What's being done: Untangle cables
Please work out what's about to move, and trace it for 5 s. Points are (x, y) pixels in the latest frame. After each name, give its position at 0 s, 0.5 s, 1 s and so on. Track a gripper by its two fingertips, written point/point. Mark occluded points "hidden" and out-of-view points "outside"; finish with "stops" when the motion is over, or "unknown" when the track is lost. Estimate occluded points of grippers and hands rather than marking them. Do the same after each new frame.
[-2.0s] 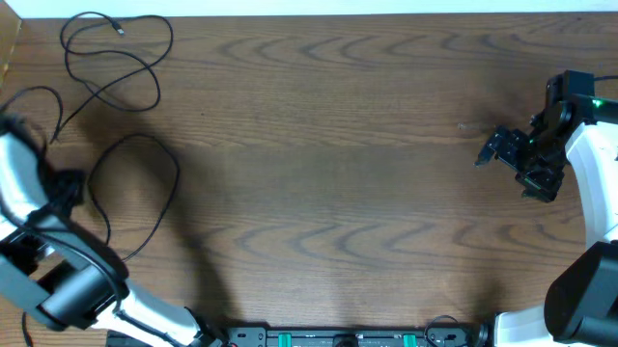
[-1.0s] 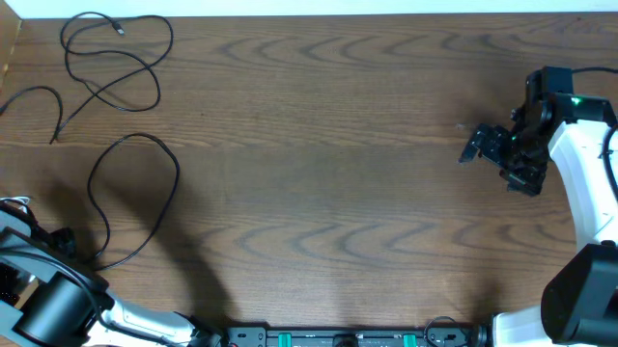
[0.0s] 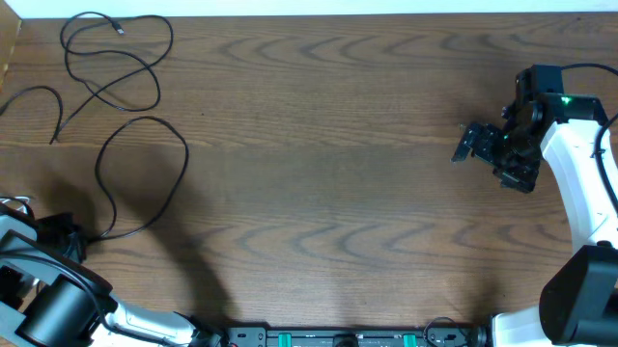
black USB cable: (115, 200) (121, 187) stops
robot's left gripper: (87, 242)/(87, 240) (89, 208)/(89, 206) (91, 251)/(86, 214) (68, 281)/(69, 244) (51, 283)/(53, 246) (40, 274)/(44, 237) (53, 260)/(49, 227) (52, 267)/(50, 237) (44, 279)/(47, 252) (40, 279)/(46, 252) (59, 249)/(76, 225)
robot's right gripper: (456, 157)/(500, 181) (456, 157)/(500, 182) (456, 158)/(500, 182) (456, 158)/(500, 182) (456, 160)/(500, 184) (456, 160)/(500, 184) (442, 160)/(488, 181) (431, 163)/(477, 181) stops

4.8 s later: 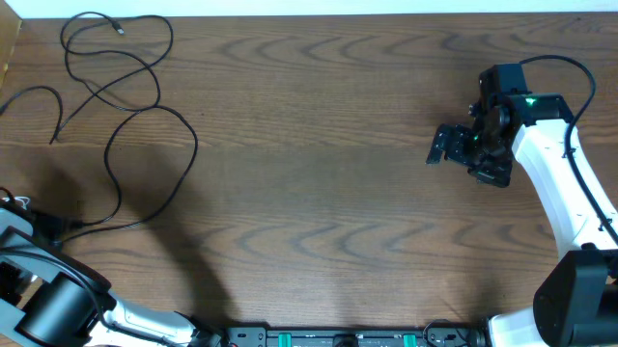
robot's left gripper: (41, 262)/(54, 235) (62, 248)/(82, 225) (59, 243)/(77, 222) (80, 209)/(102, 192) (97, 202)/(121, 179) (117, 231)/(131, 201) (106, 240)/(119, 210) (108, 236)/(116, 217) (107, 221)/(107, 220) (100, 220)/(104, 212) (101, 240)/(114, 219)
robot's right gripper: (430, 158)/(476, 176) (423, 160)/(469, 177) (414, 161)/(460, 175) (413, 159)/(460, 173) (414, 163)/(461, 177) stops

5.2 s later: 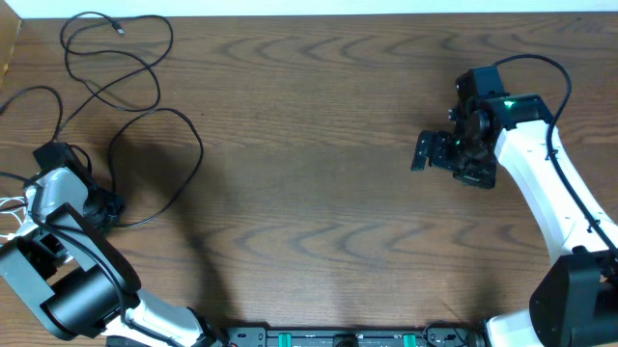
robot's left gripper: (99, 240)/(110, 224) (95, 240)/(108, 220) (114, 180)/(129, 146) (231, 145)/(274, 138) (220, 176)/(271, 171) (148, 241)/(207, 233) stops
robot's right gripper: (415, 165)/(461, 179) (415, 165)/(461, 179) (405, 164)/(449, 178) (424, 160)/(473, 172) (458, 198)/(518, 204) (464, 199)/(521, 209) (461, 193)/(516, 203) (460, 205)/(516, 216) (472, 204)/(527, 218) (471, 205)/(525, 214) (471, 199)/(522, 205)

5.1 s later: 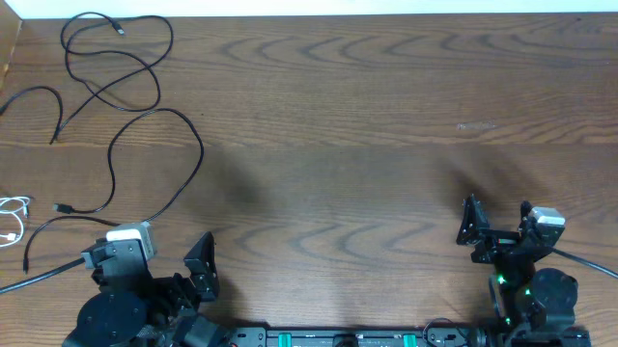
robot's left gripper: (147, 244)/(206, 235) (147, 244)/(206, 235) (147, 244)/(206, 235) (147, 244)/(206, 235) (147, 244)/(206, 235) (147, 244)/(206, 235) (147, 244)/(206, 235) (147, 244)/(206, 235) (147, 244)/(206, 235) (138, 254)/(196, 240) (141, 250)/(194, 229)
robot's right gripper: (471, 197)/(522, 203) (470, 187)/(520, 190) (466, 191)/(516, 194) (466, 192)/(520, 193) stops

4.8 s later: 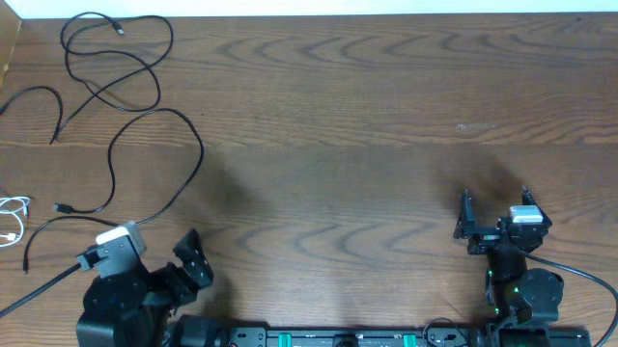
robot's left gripper: (137, 256)/(191, 233) (154, 238)/(207, 226) (173, 203)/(227, 204) (176, 192)/(228, 194) (181, 190)/(231, 192) (187, 194)/(236, 197) stops

